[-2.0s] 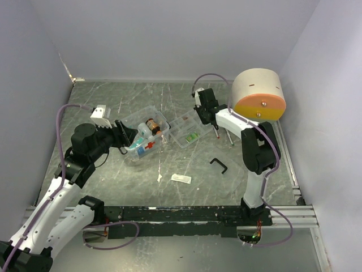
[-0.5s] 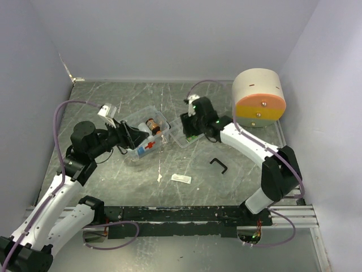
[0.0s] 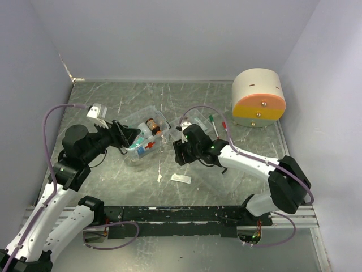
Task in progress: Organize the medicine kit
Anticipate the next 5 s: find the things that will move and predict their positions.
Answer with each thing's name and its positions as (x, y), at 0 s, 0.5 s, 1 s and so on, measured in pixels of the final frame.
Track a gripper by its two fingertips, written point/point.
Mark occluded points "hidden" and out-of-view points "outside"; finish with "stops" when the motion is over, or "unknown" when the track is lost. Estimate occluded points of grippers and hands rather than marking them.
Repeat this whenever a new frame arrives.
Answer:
white flat packet: (181, 178) (181, 178) (181, 179) (182, 178) (181, 165) hidden hidden (202, 122) stops
robot's left gripper: (127, 126)/(139, 129) (123, 126)/(135, 127) (122, 125)/(135, 126) (122, 125)/(135, 125) (120, 125)/(133, 125) (118, 127)/(131, 127) (109, 131)/(124, 131) (110, 132)/(125, 131) (111, 132)/(126, 131) (112, 132)/(127, 132) (126, 129)/(137, 132)
robot's right gripper: (176, 160)/(185, 156) (175, 171)/(185, 166) (176, 180)/(185, 174) (181, 179)/(184, 177) (183, 171)/(184, 171) (189, 135)/(190, 135) (201, 119)/(202, 119) (202, 116)/(202, 116) (201, 122)/(204, 120) (201, 118)/(204, 116) (203, 116)/(206, 115)

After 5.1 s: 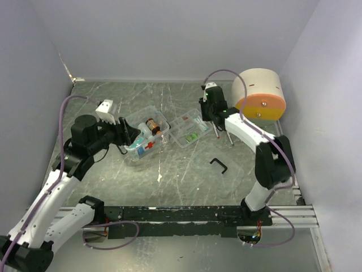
white flat packet: (201, 123) (201, 123) (201, 123) (201, 123) (201, 123) (201, 123) (202, 122) (207, 115) (209, 113) (210, 101) (190, 105)
clear divided tray: (191, 128) (191, 128) (191, 128) (191, 128) (191, 128) (191, 128) (191, 127) (194, 122) (196, 120) (197, 110) (176, 114)
robot's left gripper: (129, 128)/(140, 130) (169, 117)/(180, 123) (189, 118)/(197, 123) (185, 126)/(193, 132) (186, 127)/(191, 131) (186, 127)/(190, 131) (187, 128)/(189, 130) (191, 122)/(193, 124) (194, 120)/(196, 122) (194, 110)/(196, 112) (172, 111)/(174, 114)
robot's right gripper: (203, 115)/(206, 114) (209, 128)/(214, 129) (213, 136)/(218, 137) (213, 137)/(218, 138) (212, 138)/(218, 139) (212, 138)/(217, 140) (213, 139)/(218, 140) (214, 137)/(219, 139) (216, 137)/(221, 139) (215, 137)/(220, 139) (213, 136)/(217, 137)

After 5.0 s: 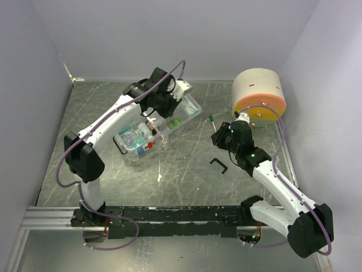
white flat packet: (189, 105) (163, 118) (158, 120) (158, 121) (158, 121) (158, 121) (158, 121) (157, 122) (157, 122) (160, 123) (162, 124)
clear divided tray: (175, 114) (146, 126) (141, 127) (141, 127) (141, 128) (141, 128) (141, 128) (141, 128) (141, 128) (145, 132) (150, 135)
clear medicine box with red cross: (141, 133) (141, 133) (141, 133) (141, 133) (141, 133) (141, 133) (141, 133) (141, 133) (141, 133) (145, 137) (150, 139)
robot's left gripper: (170, 112)/(172, 114) (143, 123)/(146, 126) (139, 124)/(141, 127) (140, 126)/(142, 128) (137, 126)/(139, 129) (138, 127)/(140, 130) (137, 126)/(142, 132) (131, 113)/(140, 121) (120, 111)/(131, 112) (118, 125)/(128, 122) (124, 133)/(131, 131)
robot's right gripper: (213, 136)/(217, 137) (209, 137)/(214, 139) (206, 135)/(211, 136) (206, 135)/(210, 136) (205, 135)/(210, 136) (205, 134)/(209, 135) (205, 134)/(209, 135) (205, 134)/(209, 135) (205, 133)/(210, 135) (206, 133)/(211, 134) (209, 138)/(214, 139)

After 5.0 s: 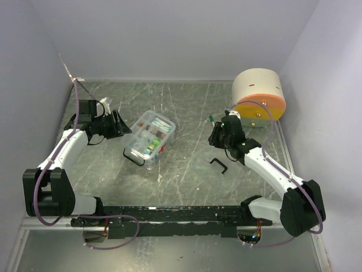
clear lid with black handle: (217, 168) (217, 168) (215, 172) (212, 178) (211, 178) (212, 177) (212, 175) (208, 167) stops
robot's left gripper: (124, 134)/(132, 131) (127, 142)/(134, 139) (129, 143)/(135, 140) (126, 143)/(134, 140) (148, 137)/(159, 138) (179, 178)/(192, 183) (186, 180)/(197, 185) (186, 157)/(194, 160) (186, 158)/(196, 161) stops
robot's right gripper: (210, 139)/(215, 140) (216, 148)/(232, 152) (215, 153)/(229, 159) (213, 162)/(229, 169) (211, 160)/(225, 168) (210, 157)/(224, 165) (210, 156)/(224, 164) (212, 157)/(223, 163) (212, 159)/(224, 165) stops

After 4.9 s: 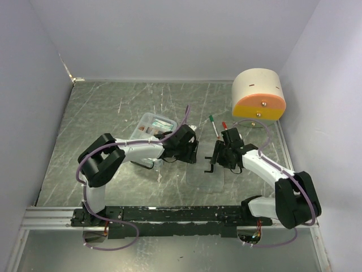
clear lid with black handle: (205, 167) (209, 160) (207, 149) (192, 132) (180, 137) (182, 141) (183, 141) (183, 140) (184, 140) (185, 140) (182, 133)
robot's left gripper: (187, 159)/(196, 162) (191, 151)/(201, 154) (189, 140)/(198, 143) (173, 120)/(186, 122) (147, 111)/(162, 112) (148, 118)/(162, 120) (160, 131)/(173, 133) (168, 136)/(176, 138) (173, 136)/(178, 137) (177, 138)/(183, 138) (180, 138)/(184, 139)
robot's right gripper: (212, 162)/(222, 165) (216, 155)/(226, 160) (214, 147)/(223, 152) (204, 126)/(210, 131) (179, 122)/(184, 126) (175, 122)/(182, 126) (181, 125)/(192, 131) (189, 144)/(200, 151) stops

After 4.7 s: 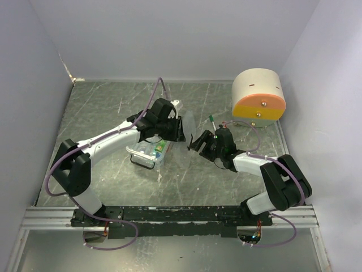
clear divided tray: (152, 136) (152, 136) (152, 136) (152, 136) (155, 137) (163, 138) (166, 138) stops
clear medicine box with red cross: (152, 141) (152, 141) (152, 141) (152, 141) (154, 141) (163, 142) (166, 142) stops
clear lid with black handle: (186, 139) (178, 127) (155, 107) (141, 98) (144, 105) (156, 116) (166, 120) (168, 123) (168, 129) (168, 136) (166, 137)
robot's left gripper: (181, 140)/(186, 141) (172, 130)/(176, 131) (142, 108)/(145, 108) (128, 102)/(130, 100) (130, 107)/(132, 106) (139, 119)/(141, 118) (153, 123)/(154, 121) (155, 126)/(156, 123) (154, 131)/(155, 129) (147, 137)/(154, 130) (144, 140)/(153, 135)
robot's right gripper: (189, 146)/(199, 153) (193, 135)/(203, 141) (183, 140)/(194, 145) (168, 139)/(177, 144) (168, 135)/(172, 137) (181, 130)/(187, 133) (189, 125)/(199, 129) (191, 126)/(200, 131) (190, 129)/(199, 133) (182, 135)/(190, 138) (180, 132)/(187, 134)

